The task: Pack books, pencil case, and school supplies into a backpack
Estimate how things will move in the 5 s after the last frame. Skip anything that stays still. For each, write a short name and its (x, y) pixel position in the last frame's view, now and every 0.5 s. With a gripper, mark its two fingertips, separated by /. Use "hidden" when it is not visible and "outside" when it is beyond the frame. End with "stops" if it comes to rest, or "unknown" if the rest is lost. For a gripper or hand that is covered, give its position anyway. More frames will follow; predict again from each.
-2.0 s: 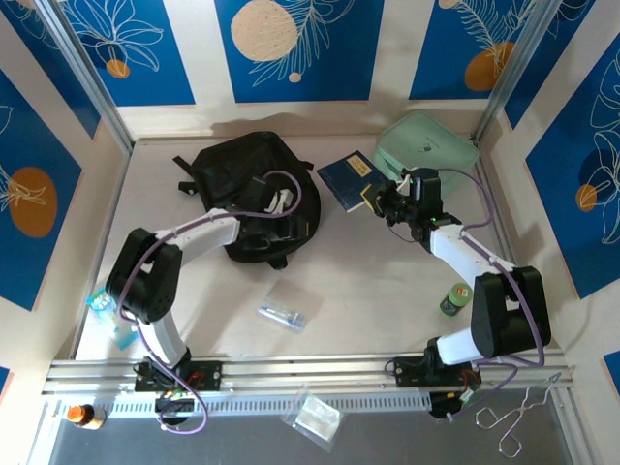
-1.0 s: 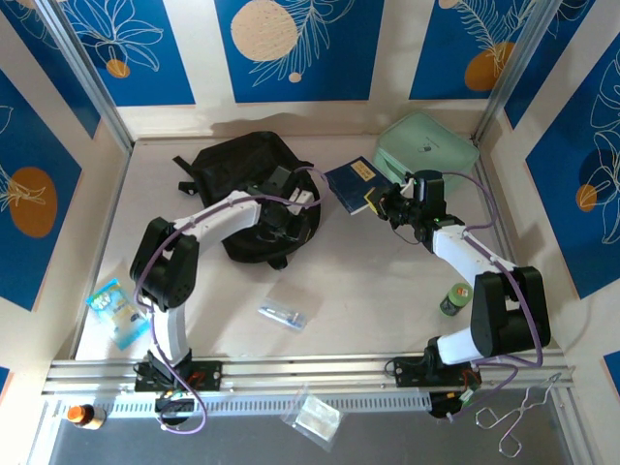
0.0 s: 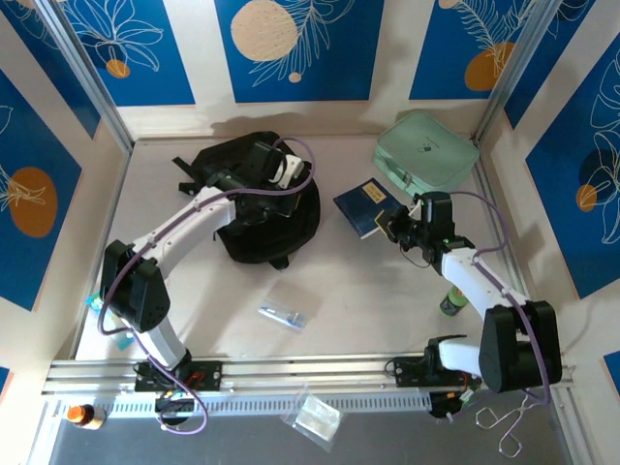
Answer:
dark blue book: (369, 208) (343, 214) (344, 206) (323, 214) hidden hidden hidden hidden hidden hidden hidden
black backpack: (256, 197) (258, 202) (263, 207) (264, 208) (265, 208) (265, 207) (263, 204) (265, 207) (270, 205) stops
left gripper: (295, 209)/(294, 212) (304, 190)/(302, 193) (308, 186)/(306, 189) (311, 182)/(309, 185) (313, 180)/(311, 182) (314, 178)/(312, 181) (310, 175)/(308, 178) (312, 175)/(310, 178) (326, 190)/(316, 202) (260, 204)/(252, 216) (226, 217)/(221, 225)
right gripper: (377, 217)/(379, 221) (352, 224)/(354, 228) (354, 220)/(356, 224) (334, 224)/(336, 228) (311, 220)/(313, 224) (296, 205)/(298, 209) (289, 195)/(292, 207) (301, 201)/(312, 222) (346, 203)/(360, 226) (347, 216)/(362, 235) (338, 225)/(355, 242)

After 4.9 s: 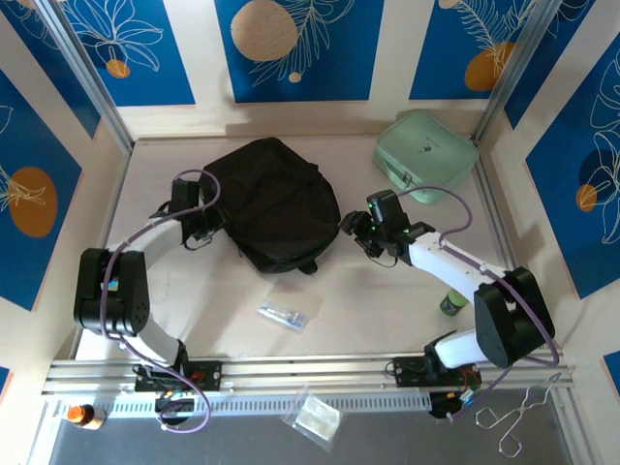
black backpack: (272, 205) (272, 205) (273, 205) (276, 204) (283, 200) stops
left gripper: (226, 217)/(220, 227) (227, 216)/(224, 220) (227, 216)/(224, 220) (231, 214)/(228, 218) (244, 213)/(241, 217) stops
right gripper: (340, 225)/(356, 242) (332, 225)/(351, 241) (327, 226)/(345, 244) (321, 225)/(337, 242) (334, 206)/(342, 215) (332, 200)/(335, 204) (309, 213)/(312, 217) (285, 226)/(288, 230) (285, 233)/(287, 237) (299, 236)/(302, 239) (313, 238)/(316, 241)

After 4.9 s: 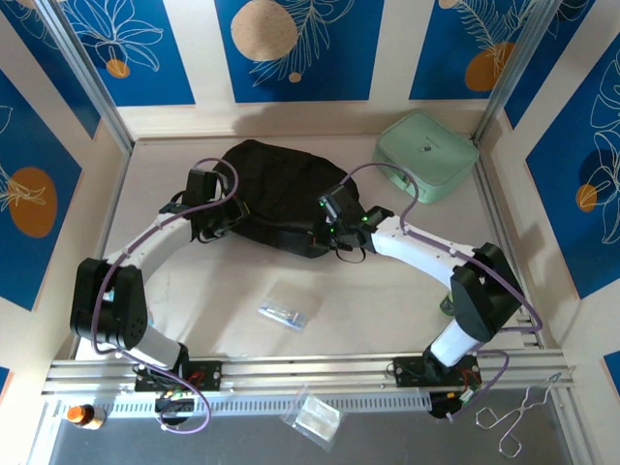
black backpack: (288, 199) (287, 199) (284, 196) (276, 190) (269, 187) (264, 187) (260, 187) (261, 188) (265, 189) (272, 187) (277, 186)
left gripper: (248, 212)/(245, 216) (248, 213)/(245, 217) (243, 212)/(240, 216) (230, 208)/(227, 212) (227, 210)/(223, 216) (240, 217)/(232, 229) (250, 225)/(242, 238) (252, 227)/(247, 233) (252, 226)/(246, 233) (242, 218)/(233, 229) (235, 214)/(224, 229)
right gripper: (310, 238)/(313, 241) (325, 236)/(327, 239) (326, 232)/(329, 235) (309, 224)/(312, 228) (292, 222)/(295, 226) (277, 229)/(280, 232) (270, 234)/(273, 238) (295, 235)/(297, 239) (309, 234)/(311, 238) (278, 238)/(281, 241) (253, 240)/(256, 243)

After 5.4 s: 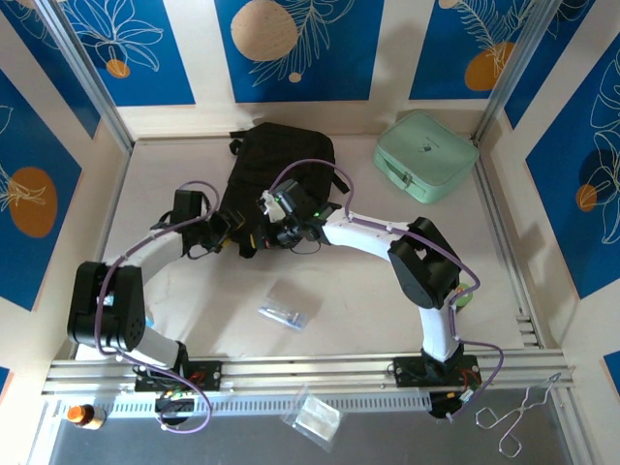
black backpack: (277, 186) (277, 186) (278, 187) (279, 190) (277, 194) (282, 200) (288, 203) (289, 206) (295, 216) (298, 220) (298, 220)
left gripper: (243, 220)/(228, 243) (237, 227)/(232, 233) (239, 230)/(235, 234) (238, 234)/(234, 239) (240, 240)/(236, 245) (256, 245)/(251, 251) (279, 234)/(269, 247) (288, 209)/(279, 219) (312, 193)/(304, 203) (337, 204)/(329, 214) (336, 214)/(330, 219)
right gripper: (252, 240)/(255, 243) (266, 240)/(268, 243) (294, 232)/(295, 234) (314, 221)/(316, 224) (319, 208)/(321, 211) (328, 202)/(332, 206) (337, 204)/(351, 214) (322, 226)/(347, 239) (334, 244)/(358, 257) (346, 224)/(366, 236) (352, 218)/(369, 232)

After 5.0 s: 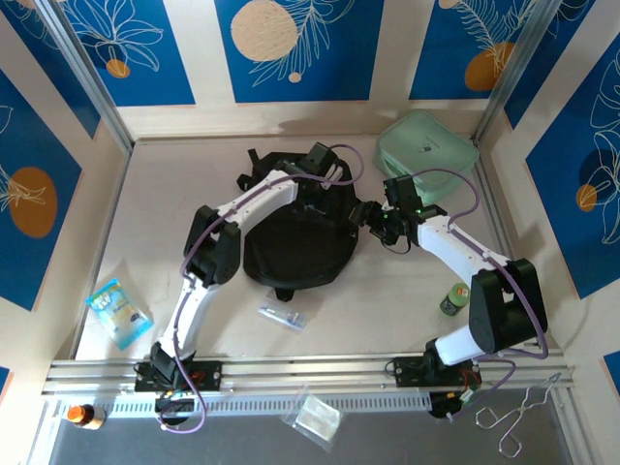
left gripper: (336, 214)/(330, 219) (329, 203)/(325, 210) (329, 202)/(325, 209) (327, 196)/(321, 203) (330, 201)/(323, 209) (329, 202)/(323, 210) (321, 198)/(316, 206) (304, 197)/(300, 204) (271, 201)/(269, 205) (255, 202)/(251, 207) (227, 207)/(219, 217)
right gripper: (352, 218)/(369, 232) (351, 220)/(368, 232) (351, 220)/(368, 232) (346, 217)/(365, 231) (344, 219)/(364, 233) (342, 224)/(363, 236) (343, 227)/(358, 235) (344, 228)/(351, 232) (345, 223)/(349, 227) (336, 213)/(341, 216) (297, 260)/(306, 262)

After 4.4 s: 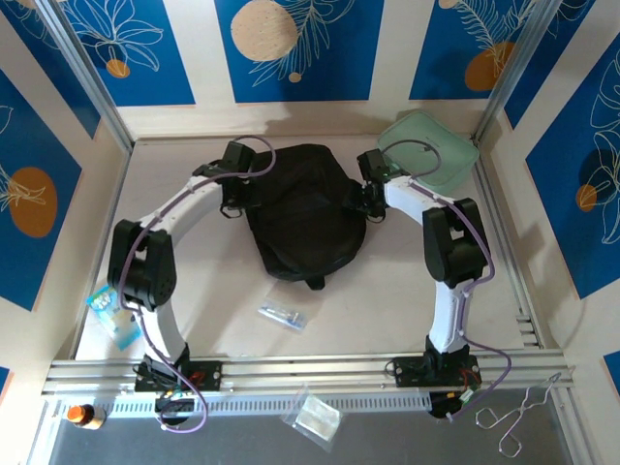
black backpack: (302, 211) (302, 211) (302, 210) (305, 204) (309, 198) stops
clear plastic pencil case: (283, 315) (283, 315) (283, 315) (283, 315) (283, 315) (283, 315) (284, 314) (286, 299) (290, 265) (294, 232) (295, 226)
left gripper: (261, 201)/(258, 205) (233, 206)/(225, 215) (210, 210)/(199, 223) (207, 211)/(197, 225) (205, 212)/(195, 226) (207, 213)/(197, 226) (208, 213)/(198, 227) (222, 213)/(214, 226) (255, 214)/(251, 226) (288, 214)/(288, 225) (289, 209)/(290, 216)
right gripper: (344, 203)/(348, 207) (305, 250)/(313, 253) (277, 285)/(287, 287) (289, 274)/(298, 277) (292, 272)/(301, 275) (270, 303)/(283, 303) (271, 323)/(284, 315) (278, 307)/(286, 298) (284, 270)/(290, 266) (290, 232)/(294, 235) (287, 230)/(292, 234)

